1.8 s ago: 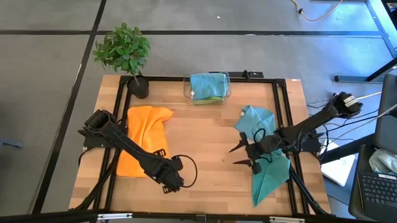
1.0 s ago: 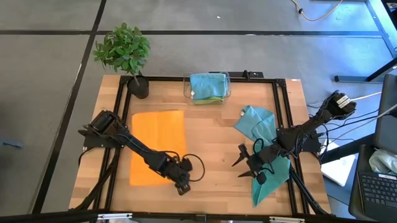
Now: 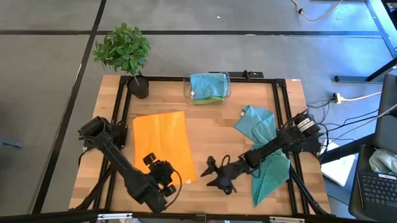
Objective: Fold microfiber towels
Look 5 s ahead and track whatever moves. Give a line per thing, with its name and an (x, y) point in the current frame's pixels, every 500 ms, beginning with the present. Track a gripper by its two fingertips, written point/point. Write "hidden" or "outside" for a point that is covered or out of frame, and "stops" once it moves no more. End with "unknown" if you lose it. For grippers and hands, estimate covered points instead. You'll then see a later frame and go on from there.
orange microfiber towel: (163, 151) (163, 151) (163, 151) (164, 151) (168, 153) (170, 154) stops
robot's left gripper: (169, 164)/(173, 170) (169, 160)/(173, 166) (170, 161)/(174, 168) (170, 162)/(175, 168) (175, 169)/(179, 175) (175, 191)/(177, 198) (158, 202)/(159, 210) (154, 198)/(156, 205) (153, 196)/(155, 203) (154, 194)/(156, 201) (153, 198)/(153, 199)
robot's right gripper: (207, 185)/(201, 177) (197, 182)/(192, 177) (197, 181)/(195, 179) (196, 181)/(196, 181) (202, 181)/(202, 181) (212, 179)/(212, 179) (213, 178)/(213, 178) stops

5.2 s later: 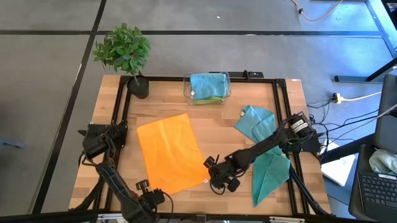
orange microfiber towel: (172, 155) (184, 161) (183, 158) (182, 155) (182, 152) (182, 150) (183, 148) (183, 146) (184, 144) (184, 142) (184, 140)
robot's left gripper: (153, 199)/(153, 199) (164, 208)/(164, 208) (164, 193)/(164, 193) (157, 174)/(157, 174) (151, 163)/(151, 163) (151, 156)/(151, 156) (155, 155)/(155, 155) (157, 152)/(157, 152) (157, 150)/(157, 150) (160, 148)/(160, 148) (163, 144)/(163, 144)
robot's right gripper: (216, 180)/(216, 180) (228, 185)/(228, 184) (224, 169)/(224, 169) (208, 143)/(208, 143) (203, 131)/(203, 131) (202, 126)/(202, 126) (201, 123)/(201, 123) (201, 120)/(201, 120) (202, 117)/(202, 116) (199, 114)/(199, 114) (200, 109)/(200, 109)

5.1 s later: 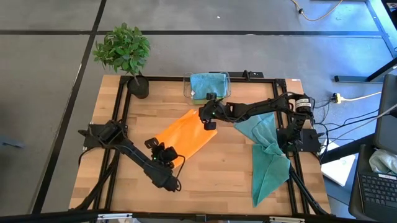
orange microfiber towel: (184, 140) (184, 140) (183, 140) (181, 140) (181, 140) (182, 144) (182, 149) stops
robot's left gripper: (163, 143)/(163, 143) (154, 140)/(154, 140) (154, 144)/(154, 144) (152, 150)/(153, 151) (161, 156)/(164, 159) (175, 157)/(177, 160) (184, 169)/(185, 173) (176, 166)/(178, 170) (185, 177)/(186, 181) (186, 174)/(187, 178) (183, 170)/(185, 175)
robot's right gripper: (200, 109)/(200, 109) (200, 107)/(200, 107) (202, 109)/(202, 107) (203, 118)/(203, 112) (203, 150)/(201, 146) (208, 145)/(207, 142) (207, 144)/(206, 141) (212, 168)/(211, 165) (219, 176)/(217, 174) (220, 179)/(219, 176) (226, 181)/(224, 179)

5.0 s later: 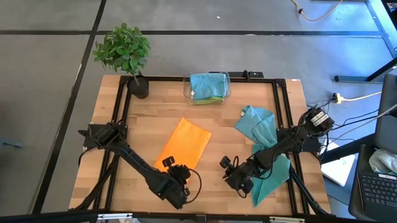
orange microfiber towel: (182, 149) (183, 150) (183, 150) (184, 150) (186, 151) (187, 152) (188, 153) (189, 154) stops
robot's left gripper: (183, 170)/(185, 175) (191, 173)/(192, 177) (200, 176)/(200, 178) (185, 171)/(185, 171) (189, 179)/(189, 179) (202, 176)/(202, 176) (192, 175)/(192, 175) (191, 176)/(191, 176) (202, 179)/(202, 179) (196, 179)/(196, 179) (186, 182)/(186, 182)
robot's right gripper: (226, 181)/(224, 179) (223, 183)/(221, 180) (228, 191)/(224, 185) (230, 190)/(225, 184) (230, 189)/(225, 184) (229, 190)/(225, 185) (226, 192)/(222, 187) (223, 193)/(219, 188) (225, 192)/(220, 187) (214, 189)/(211, 185) (211, 188)/(207, 184)

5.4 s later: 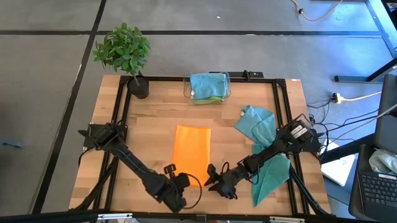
orange microfiber towel: (191, 156) (191, 156) (191, 156) (191, 156) (195, 160) (196, 161) (196, 161) (196, 162) (198, 166) (198, 162) (197, 156)
robot's left gripper: (184, 184)/(184, 184) (183, 185)/(183, 185) (183, 186)/(183, 186) (180, 191)/(180, 192) (183, 194)/(182, 200) (183, 192)/(182, 199) (183, 189)/(183, 195) (183, 187)/(184, 193) (185, 192)/(185, 192) (186, 182)/(186, 182) (181, 159)/(181, 159)
robot's right gripper: (209, 189)/(205, 185) (208, 186)/(206, 184) (209, 186)/(208, 186) (209, 186)/(209, 186) (213, 188)/(213, 188) (212, 187)/(212, 187) (211, 186)/(210, 186) (211, 185)/(211, 185) (217, 186)/(217, 186) (221, 174)/(220, 174) (212, 149)/(212, 149)

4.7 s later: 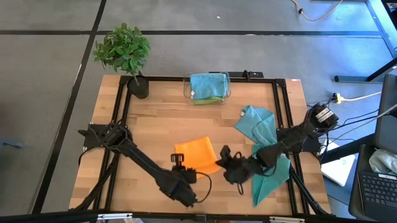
orange microfiber towel: (197, 158) (197, 155) (197, 154) (197, 153) (196, 153) (196, 154) (194, 153) (193, 150) (193, 139) (201, 112) (205, 95)
robot's left gripper: (182, 170)/(182, 170) (180, 156)/(180, 156) (181, 153)/(181, 153) (178, 151)/(178, 154) (173, 149)/(174, 152) (185, 156)/(186, 159) (178, 146)/(179, 148) (176, 151)/(177, 154) (177, 153)/(178, 156) (177, 164)/(178, 167) (177, 169)/(178, 172)
robot's right gripper: (216, 163)/(216, 163) (211, 145)/(211, 145) (208, 142)/(208, 142) (206, 140)/(206, 139) (208, 135)/(207, 131) (212, 159)/(211, 155) (209, 166)/(206, 160) (205, 161)/(202, 154) (203, 143)/(203, 143) (202, 110)/(202, 110) (211, 82)/(211, 81)

